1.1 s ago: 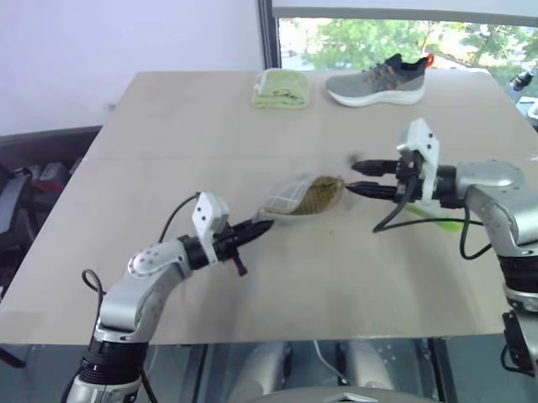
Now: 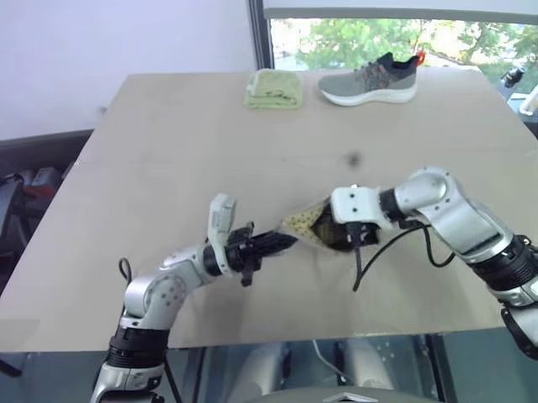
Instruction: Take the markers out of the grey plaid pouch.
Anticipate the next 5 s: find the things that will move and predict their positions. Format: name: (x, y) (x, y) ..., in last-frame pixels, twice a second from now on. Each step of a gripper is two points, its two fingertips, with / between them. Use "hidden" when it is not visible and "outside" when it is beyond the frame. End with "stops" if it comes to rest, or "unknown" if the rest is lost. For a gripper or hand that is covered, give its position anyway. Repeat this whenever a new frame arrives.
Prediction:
grey plaid pouch: (318, 227) (297, 222) (292, 218) (295, 215) (300, 211) (308, 209) (316, 222) (322, 246) (320, 252) (317, 256) (315, 253)
left gripper: (296, 238)/(297, 241) (293, 238)/(293, 243) (292, 242)/(293, 247) (287, 240)/(287, 245) (274, 233)/(274, 237) (271, 229)/(272, 233) (283, 236)/(286, 240) (295, 255)/(297, 259) (296, 266)/(297, 270) (297, 272)/(297, 276) (292, 266)/(293, 269)
right gripper: (314, 223)/(314, 232) (298, 215)/(298, 230) (286, 215)/(287, 228) (287, 215)/(289, 228) (298, 202)/(296, 220) (308, 188)/(288, 217) (319, 205)/(305, 232) (316, 241)/(317, 253) (310, 253)/(312, 262) (303, 261)/(305, 268) (302, 256)/(303, 261)

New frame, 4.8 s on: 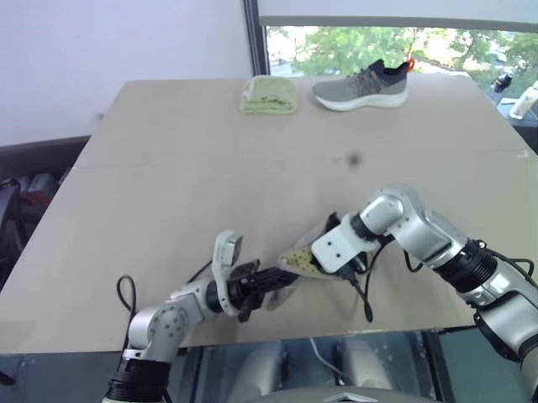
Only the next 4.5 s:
grey plaid pouch: (316, 256) (313, 249) (309, 244) (312, 239) (303, 228) (312, 237) (318, 236) (261, 181) (242, 189) (230, 194)
black marker with red cap: hidden hidden (313, 234) (308, 219) (298, 182) (317, 128) (356, 123) (400, 215) (412, 219) (418, 222)
left gripper: (298, 272)/(298, 276) (283, 257)/(284, 259) (279, 251)/(280, 253) (282, 261)/(283, 265) (284, 262)/(285, 266) (290, 257)/(290, 260) (282, 239)/(283, 243) (233, 196)/(233, 198) (193, 199)/(213, 215) (166, 207)/(200, 228)
right gripper: (302, 263)/(303, 268) (303, 245)/(303, 250) (304, 236)/(303, 240) (309, 218)/(309, 228) (298, 189)/(298, 201) (314, 134)/(312, 140) (353, 132)/(351, 138) (405, 212)/(401, 222) (422, 202)/(413, 220) (435, 210)/(422, 232)

